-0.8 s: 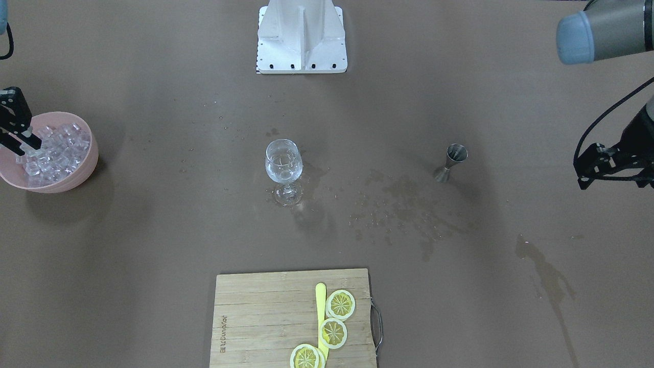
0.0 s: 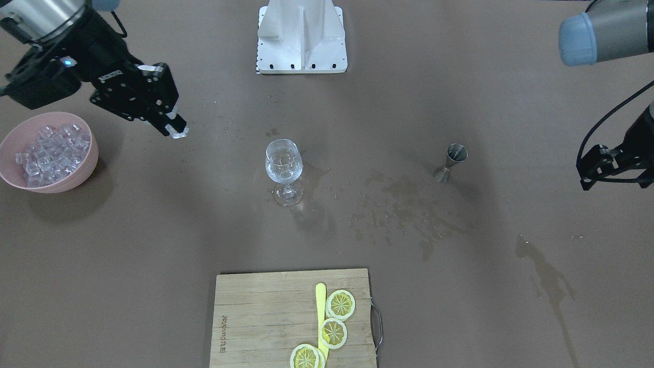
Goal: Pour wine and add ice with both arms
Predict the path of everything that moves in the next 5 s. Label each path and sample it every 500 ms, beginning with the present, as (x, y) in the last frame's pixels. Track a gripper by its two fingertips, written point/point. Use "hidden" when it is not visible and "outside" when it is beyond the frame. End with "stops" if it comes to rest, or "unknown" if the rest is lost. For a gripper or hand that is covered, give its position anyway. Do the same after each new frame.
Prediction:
clear ice cube: (178, 132) (211, 136) (244, 139) (277, 143) (282, 158) (284, 170) stops
robot's left gripper: (638, 184)/(585, 186) (638, 183)/(586, 185) (641, 183)/(589, 185) (642, 184)/(590, 186) (642, 184)/(591, 187) (652, 184)/(600, 187) outside/(645, 171) outside outside outside outside
robot's right gripper: (182, 131)/(170, 134) (249, 125)/(237, 128) (274, 137)/(262, 140) (288, 142)/(276, 145) (293, 141)/(275, 145) (278, 136)/(235, 146) (177, 130)/(130, 139) (27, 147)/outside outside outside outside

